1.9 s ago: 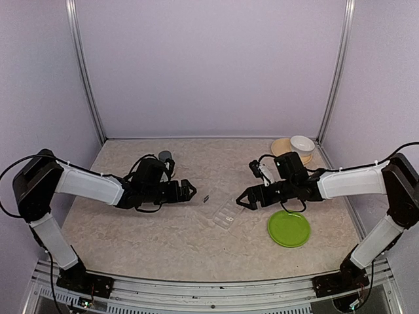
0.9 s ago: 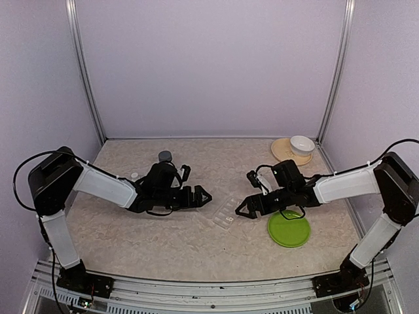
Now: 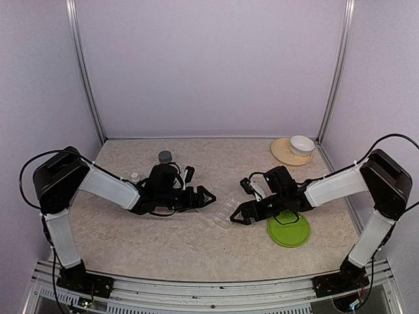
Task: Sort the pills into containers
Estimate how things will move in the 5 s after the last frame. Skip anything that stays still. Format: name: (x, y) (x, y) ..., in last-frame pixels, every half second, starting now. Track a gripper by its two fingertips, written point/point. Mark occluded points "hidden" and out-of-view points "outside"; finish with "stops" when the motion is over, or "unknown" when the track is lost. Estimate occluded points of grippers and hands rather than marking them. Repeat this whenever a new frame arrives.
clear plastic pill organizer: (223, 209) (223, 210) (223, 210) (224, 210) (224, 210) (224, 211) (224, 211) (224, 213) (225, 214) (225, 216) (224, 218)
robot's left gripper: (200, 203)/(216, 199) (201, 204)/(216, 200) (198, 207)/(214, 203) (204, 207)/(218, 203) (207, 206)/(220, 202) (211, 203)/(222, 200) (212, 204)/(223, 202) (216, 207)/(226, 206) (217, 209)/(227, 208) stops
robot's right gripper: (230, 219)/(245, 215) (228, 217)/(243, 213) (228, 218)/(243, 213) (228, 217)/(242, 213) (227, 216)/(241, 212) (226, 216)/(241, 212) (226, 215)/(240, 211) (224, 213)/(238, 209) (224, 213)/(237, 210) (223, 215)/(236, 212) (225, 213)/(236, 213)

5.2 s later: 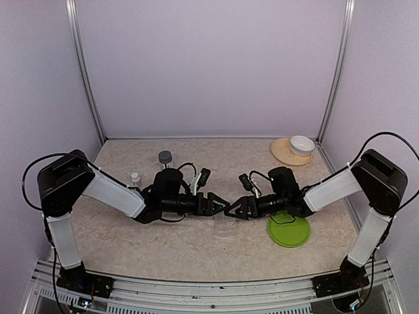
robot's left gripper: (220, 207)/(230, 206) (222, 207)/(233, 206) (225, 209)/(236, 208) (226, 210)/(238, 209) (228, 210)/(239, 209) (230, 210)/(240, 208) (232, 211)/(241, 208) (228, 213)/(237, 210) stops
robot's right gripper: (225, 212)/(235, 212) (225, 214)/(234, 215) (226, 216)/(235, 218) (227, 216)/(236, 219) (228, 216)/(237, 219) (228, 215)/(236, 218) (229, 215)/(237, 218) (229, 216)/(237, 218) (232, 219)/(240, 218) (235, 225)/(243, 221) (238, 219)/(244, 218)

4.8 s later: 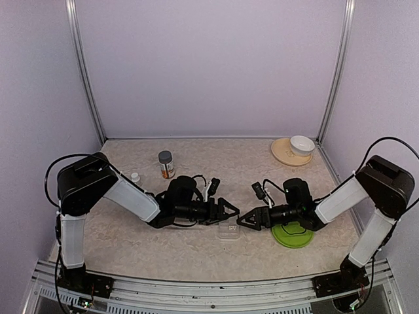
robot's right gripper: (237, 221)/(245, 219) (240, 216)/(241, 217) (238, 216)/(238, 216) (236, 215)/(236, 215) (236, 213)/(237, 214) (240, 216)/(241, 216) (239, 219)/(242, 220) (237, 221)/(241, 221) (235, 222)/(240, 222) (233, 222)/(237, 223) (232, 222)/(236, 223)

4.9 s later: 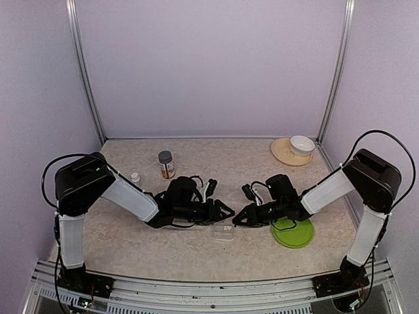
robot's left gripper: (227, 216)/(235, 214) (219, 213)/(228, 211) (212, 214)/(224, 213) (210, 215)/(220, 215) (215, 220)/(221, 220) (216, 220)/(221, 220) (214, 219)/(220, 218) (207, 210)/(219, 209) (202, 218)/(225, 222) (208, 225)/(232, 233) (207, 225)/(232, 235)
robot's right gripper: (232, 222)/(236, 222) (232, 222)/(235, 223) (232, 222)/(235, 223) (231, 222)/(235, 223) (231, 222)/(235, 223) (229, 222)/(233, 223) (226, 221)/(233, 222) (229, 221)/(238, 222) (234, 212)/(246, 213) (237, 205)/(252, 205) (238, 204)/(253, 204)

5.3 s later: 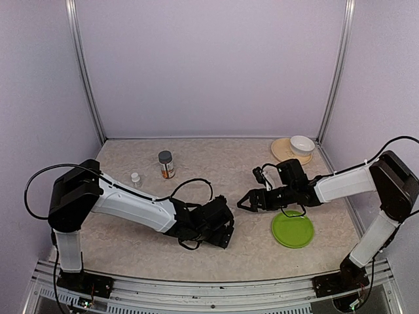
clear plastic pill organizer: (218, 220) (226, 219) (224, 218) (224, 217) (223, 208) (222, 202) (222, 198) (221, 195) stops
robot's left gripper: (204, 225)/(229, 235) (192, 223)/(217, 233) (196, 222)/(217, 230) (196, 219)/(215, 226) (194, 210)/(213, 217) (190, 201)/(210, 206) (190, 197)/(209, 202) (185, 199)/(206, 205) (172, 184)/(197, 189) (138, 165)/(162, 164) (106, 158)/(128, 151)
robot's right gripper: (238, 204)/(253, 204) (238, 205)/(252, 204) (236, 217)/(249, 207) (234, 223)/(250, 211) (232, 215)/(250, 204) (228, 207)/(247, 196) (230, 202)/(250, 191) (233, 203)/(252, 192) (247, 193)/(267, 182) (278, 176)/(300, 173) (312, 162)/(333, 166)

